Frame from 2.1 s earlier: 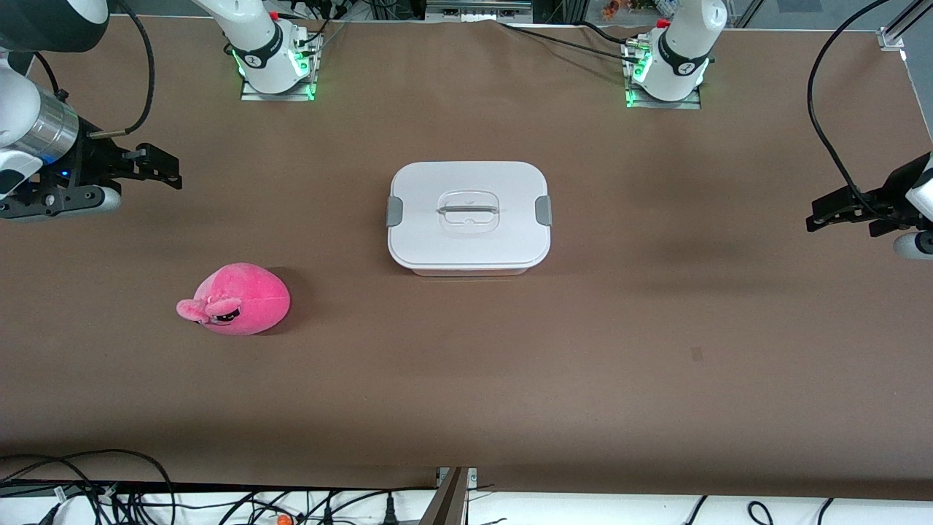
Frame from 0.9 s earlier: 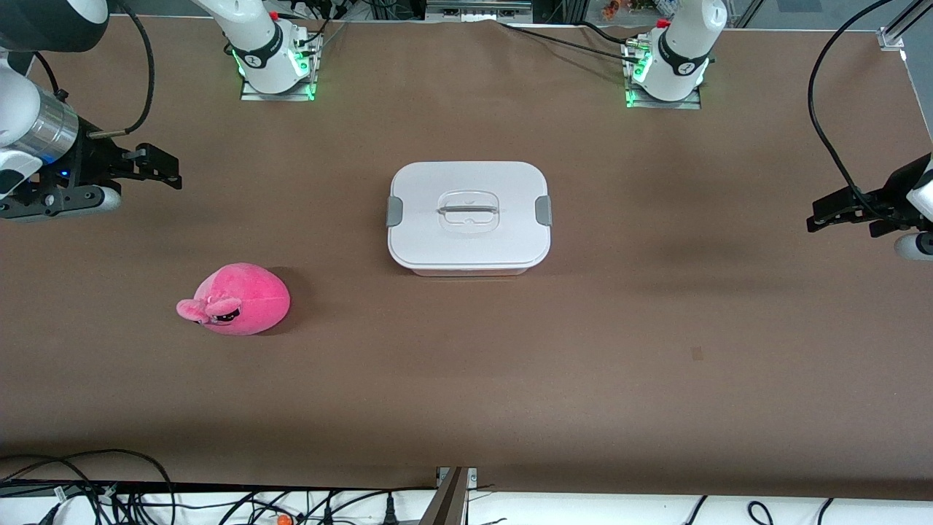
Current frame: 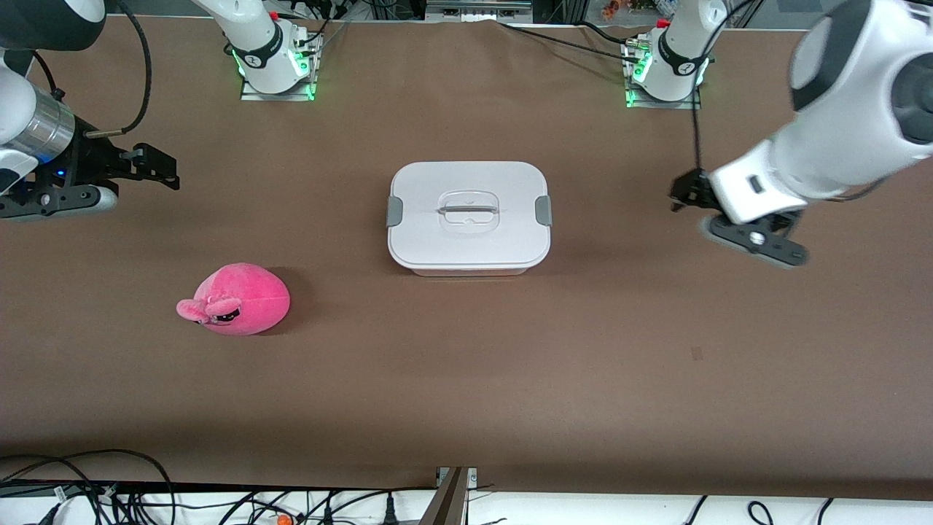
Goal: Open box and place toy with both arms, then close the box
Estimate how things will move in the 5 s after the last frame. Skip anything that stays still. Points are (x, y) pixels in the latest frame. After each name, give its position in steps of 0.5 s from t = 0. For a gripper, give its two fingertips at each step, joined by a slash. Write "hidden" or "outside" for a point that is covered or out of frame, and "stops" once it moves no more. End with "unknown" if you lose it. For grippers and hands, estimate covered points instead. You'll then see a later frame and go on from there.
white box lid: (468, 214) (468, 214) (468, 214) (468, 214) (468, 214) (469, 215) (469, 216) (483, 214) (566, 227) (700, 258) (801, 264)
robot's left gripper: (676, 206)/(729, 227) (546, 156)/(580, 197) (473, 175)/(490, 217) (469, 189)/(478, 228) (468, 192)/(476, 230) (467, 194)/(473, 228) (469, 208)/(470, 214) (473, 200)/(473, 203) (550, 200)/(551, 203) (741, 246)/(743, 250) (820, 254)/(821, 258)
robot's right gripper: (118, 191)/(174, 184) (118, 191)/(173, 184) (118, 191)/(173, 184) (119, 191)/(174, 184) (119, 191)/(174, 184) (118, 192)/(174, 185) (136, 221)/(189, 215) (150, 258)/(200, 253) (174, 286)/(220, 282) (187, 292)/(231, 288) (210, 289)/(230, 288)

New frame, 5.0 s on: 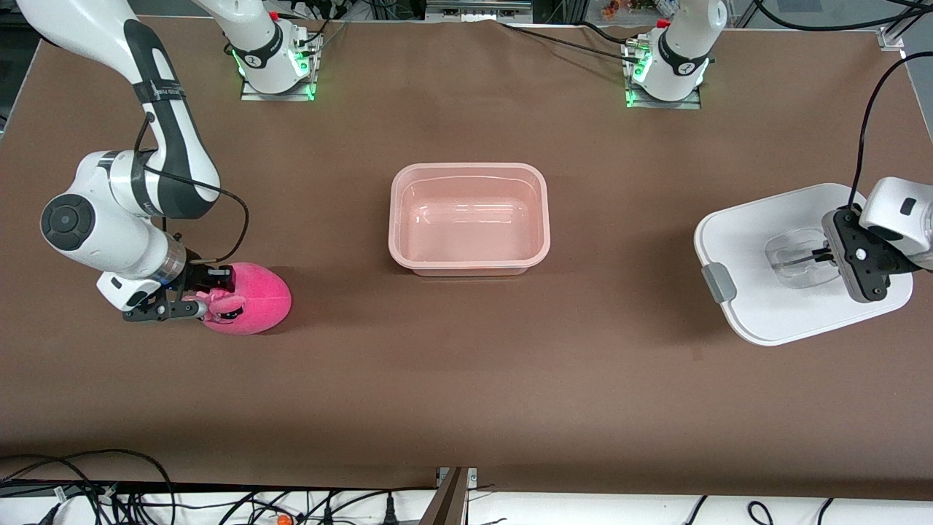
white box lid: (803, 264) (799, 265) (802, 266) (805, 267) (807, 267) (808, 267) (809, 267) (811, 268) (813, 267) (807, 267) (753, 266)
pink plush toy: (241, 299) (241, 294) (295, 247) (349, 200) (397, 182) (417, 192) (431, 208) (447, 224) (462, 227) (471, 227) (471, 227)
robot's left gripper: (820, 254)/(821, 258) (816, 256)/(817, 260) (820, 257)/(822, 261) (822, 257)/(823, 261) (824, 257)/(825, 261) (824, 258)/(825, 261) (825, 258)/(827, 262) (828, 258)/(829, 262) (830, 258)/(831, 261) (828, 258)/(829, 262) (764, 262)/(765, 266)
robot's right gripper: (210, 289)/(230, 288) (216, 286)/(220, 285) (223, 255)/(226, 254) (314, 190)/(317, 188) (396, 155)/(398, 153) (423, 173)/(425, 171) (436, 191)/(438, 189) (453, 212)/(454, 210) (469, 225)/(488, 203) (414, 251)/(454, 223) (279, 230)/(336, 212)

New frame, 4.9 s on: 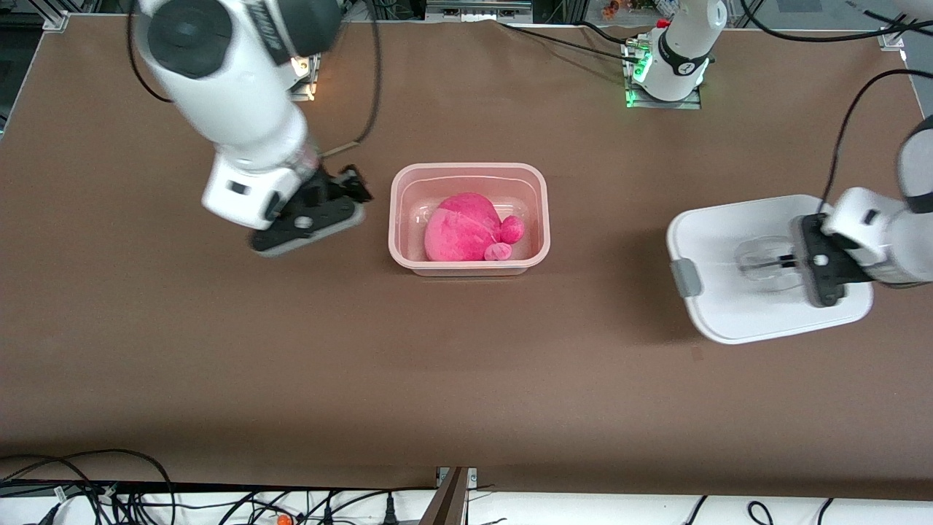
white box lid: (770, 268) (638, 252) (533, 237) (491, 220) (473, 221) stops
robot's left gripper: (782, 261)/(783, 265) (638, 248)/(638, 252) (530, 225)/(530, 229) (492, 209)/(493, 213) (474, 213)/(474, 216) (472, 215)/(472, 218) (473, 217)/(473, 220) (474, 218)/(474, 221) (474, 217)/(474, 220) (472, 215)/(472, 218) (469, 211)/(469, 214)
robot's right gripper: (294, 235)/(350, 215) (181, 189)/(240, 180) (112, 163)/(169, 161) (107, 164)/(165, 162) stops

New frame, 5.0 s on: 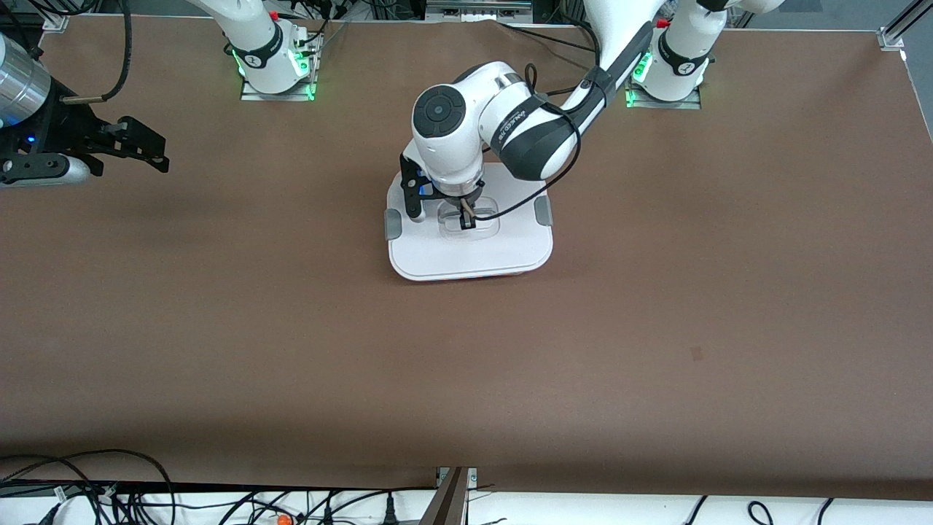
robot's left gripper: (469, 211)/(469, 214) (470, 210)/(470, 213) (470, 208)/(471, 211) (476, 206)/(476, 209) (477, 207)/(477, 210) (476, 206)/(476, 209) (476, 206)/(476, 209) (472, 207)/(472, 210) (469, 205)/(470, 208) (470, 204)/(471, 214) (477, 193)/(487, 232)

